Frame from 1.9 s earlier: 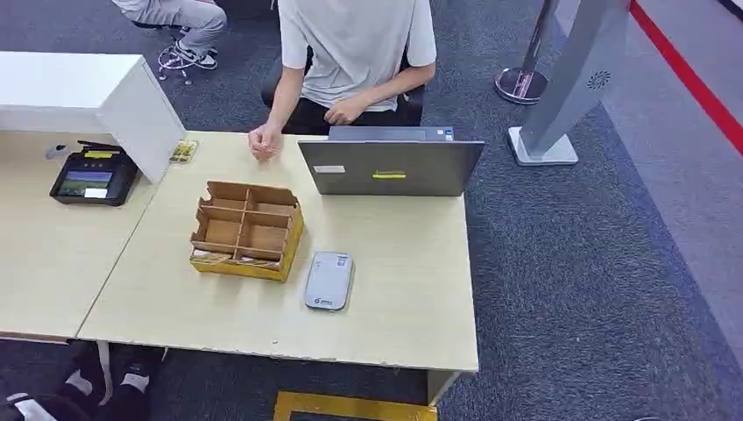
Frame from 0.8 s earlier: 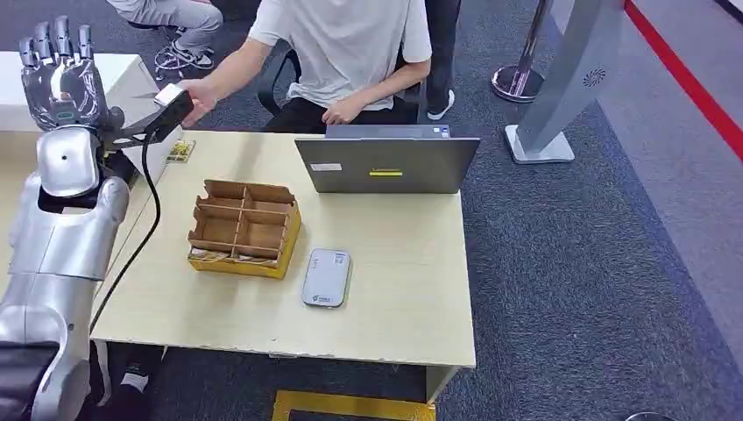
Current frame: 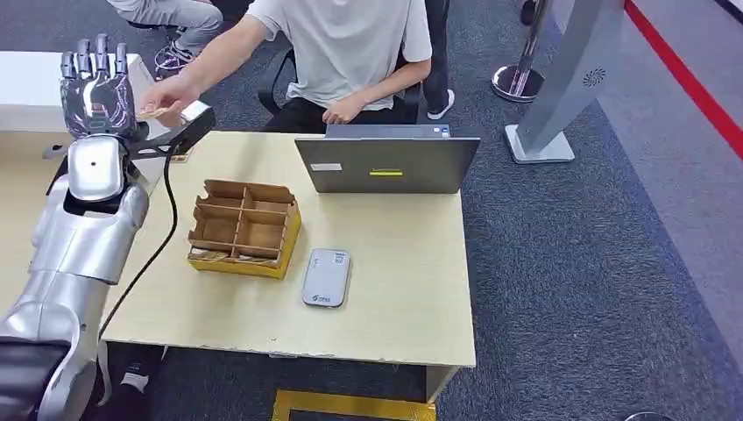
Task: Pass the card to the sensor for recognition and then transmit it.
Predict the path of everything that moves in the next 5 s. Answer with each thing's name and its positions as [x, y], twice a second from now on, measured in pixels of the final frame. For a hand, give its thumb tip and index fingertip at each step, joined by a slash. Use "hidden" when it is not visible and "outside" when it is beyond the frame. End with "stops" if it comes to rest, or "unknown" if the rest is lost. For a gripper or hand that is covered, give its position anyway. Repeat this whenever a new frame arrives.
yellow printed card: [154, 113] [157, 109] [175, 94] [183, 93] [217, 100] [277, 141] [339, 184] [348, 238] [316, 251] [298, 256] [305, 253]
robot hand: [143, 126]/[122, 44] [150, 123]/[131, 50] [171, 99]/[171, 81] [177, 99]/[178, 82] [210, 106]/[210, 88] [270, 148]/[272, 129] [331, 191]/[336, 173] [345, 243]/[352, 229] [313, 257]/[319, 243] [293, 263]/[298, 249] [300, 260]/[305, 246]
human hand on the left: [149, 109]/[144, 116] [152, 105]/[149, 113] [197, 93]/[197, 103] [323, 103]/[322, 113] [330, 106]/[327, 122] [330, 112]/[324, 126] [328, 118]/[321, 130] stops
human hand on the right: [325, 112]/[324, 121] [326, 112]/[324, 121] [326, 111]/[324, 120] [327, 107]/[324, 117] [328, 106]/[327, 115] [348, 101]/[348, 112] [370, 96]/[370, 108] [371, 90]/[373, 102] [371, 89]/[374, 101] [372, 88]/[376, 99] [373, 84]/[379, 96]

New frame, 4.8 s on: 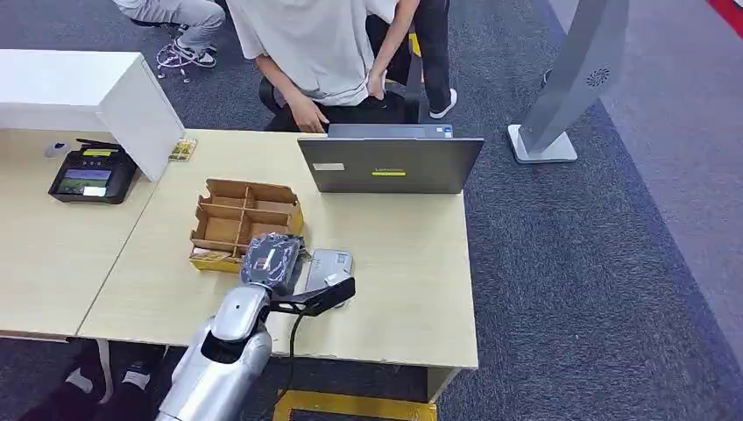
yellow printed card: [301, 254] [315, 252] [317, 255] [319, 257] [320, 268] [318, 268] [302, 224] [266, 147] [246, 117] [242, 116] [239, 119]
robot hand: [296, 261]/[301, 247] [308, 259]/[313, 245] [310, 262]/[316, 248] [313, 264]/[318, 250] [314, 274]/[321, 260] [314, 273]/[320, 260] [297, 230]/[303, 215] [262, 154]/[267, 138] [241, 124]/[246, 107] [238, 123]/[243, 107] [234, 126]/[239, 109]
human hand on the left: [327, 121]/[320, 133] [329, 121]/[323, 133] [328, 121]/[322, 133] [328, 121]/[322, 133] [325, 122]/[319, 133] [324, 122]/[317, 133] [325, 122]/[318, 133] [313, 107]/[315, 117] [277, 96]/[285, 104] [249, 114]/[245, 125] [248, 117]/[242, 127]
human hand on the right: [369, 87]/[375, 98] [382, 78]/[388, 93] [378, 63]/[383, 84] [374, 48]/[378, 75] [361, 43]/[363, 67] [352, 43]/[353, 64] [353, 45]/[356, 66] [363, 54]/[369, 73] [380, 65]/[391, 80] [379, 61]/[389, 74] [379, 60]/[390, 74]

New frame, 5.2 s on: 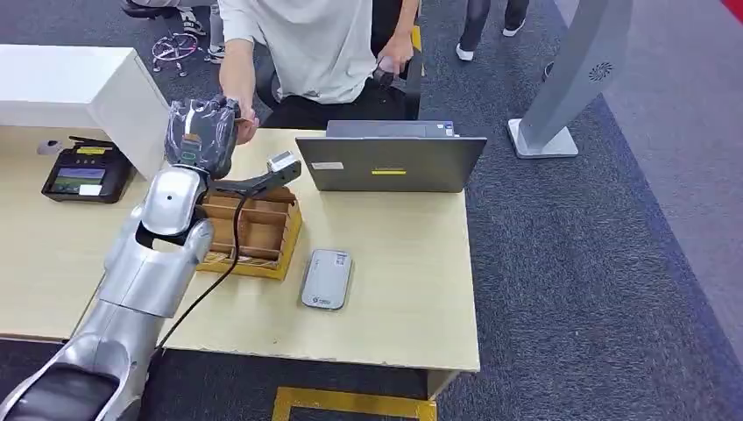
yellow printed card: [238, 120] [239, 133] [260, 127] [281, 122] [283, 134] [279, 150] [278, 157] stops
robot hand: [232, 127]/[237, 110] [234, 138]/[238, 122] [236, 132]/[237, 88] [238, 126]/[236, 53] [271, 182]/[280, 110] [312, 255]/[336, 189] [308, 280]/[330, 217] [274, 274]/[282, 209] [267, 272]/[272, 208] stops
human hand on the left: [247, 119]/[240, 128] [247, 130]/[241, 138] [264, 125]/[264, 128] [281, 121]/[287, 117] [285, 130]/[286, 130] [286, 144]/[280, 148] [305, 128]/[302, 138] [336, 94]/[344, 107] [345, 100]/[347, 114] [340, 97]/[342, 110] [332, 93]/[336, 107]
human hand on the right: [378, 59]/[390, 73] [376, 55]/[388, 71] [372, 66]/[383, 82] [369, 78]/[378, 92] [370, 81]/[377, 95] [373, 82]/[376, 95] [361, 87]/[362, 100] [339, 95]/[338, 108] [341, 94]/[341, 108] [334, 92]/[333, 106] [322, 85]/[322, 102]

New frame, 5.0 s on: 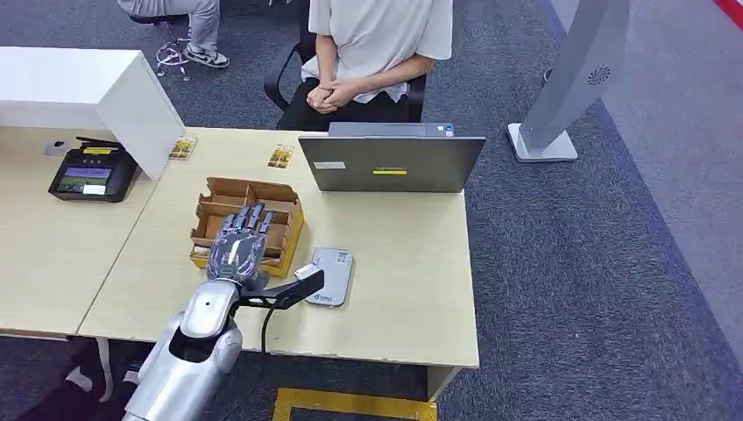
dark gold printed card: [254, 262] [254, 262] [254, 262] [255, 263] [255, 266] [258, 270] [257, 270] [256, 270] [254, 271] [255, 256] [255, 244]
wooden organizer box: [247, 230] [247, 230] [247, 230] [248, 234] [248, 239] [248, 245] stops
robot hand: [266, 276]/[271, 213] [259, 278]/[261, 214] [253, 282]/[255, 220] [250, 281]/[252, 231] [250, 276]/[250, 247] [252, 276]/[251, 257] [251, 276]/[250, 257] [250, 276]/[249, 257] [248, 277]/[248, 257] [248, 261]/[248, 240] [248, 248]/[248, 228]
human hand on the left: [332, 93]/[336, 107] [331, 95]/[334, 109] [335, 100]/[336, 115] [336, 104]/[335, 119] [335, 108]/[333, 123] [332, 107]/[333, 121] [330, 115]/[327, 128] stops
human hand on the right: [322, 85]/[322, 102] [324, 90]/[323, 106] [328, 93]/[330, 112] [329, 96]/[333, 116] [329, 98]/[333, 118] [327, 98]/[332, 115] [295, 102]/[301, 115] [286, 112]/[292, 123] [291, 126]/[298, 136] [287, 120]/[297, 135] [278, 109]/[289, 132]

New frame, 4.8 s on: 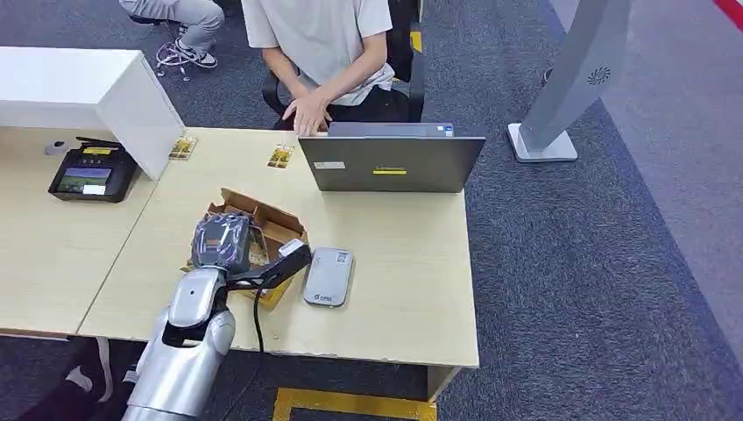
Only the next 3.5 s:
dark gold printed card: [255, 245] [243, 213] [208, 127] [202, 107] [199, 92] [196, 97] [188, 110] [188, 110]
robot hand: [248, 250]/[248, 229] [236, 217]/[235, 196] [199, 132]/[197, 110] [194, 112]/[191, 89] [190, 98]/[187, 73] [188, 102]/[184, 78] [180, 115]/[176, 91] [180, 116]/[176, 91]
human hand on the right: [283, 116]/[296, 135] [267, 98]/[277, 128] [248, 94]/[258, 123] [224, 93]/[228, 113] [207, 92]/[206, 105] [204, 95]/[203, 108] [197, 110]/[196, 122] [197, 110]/[196, 122]

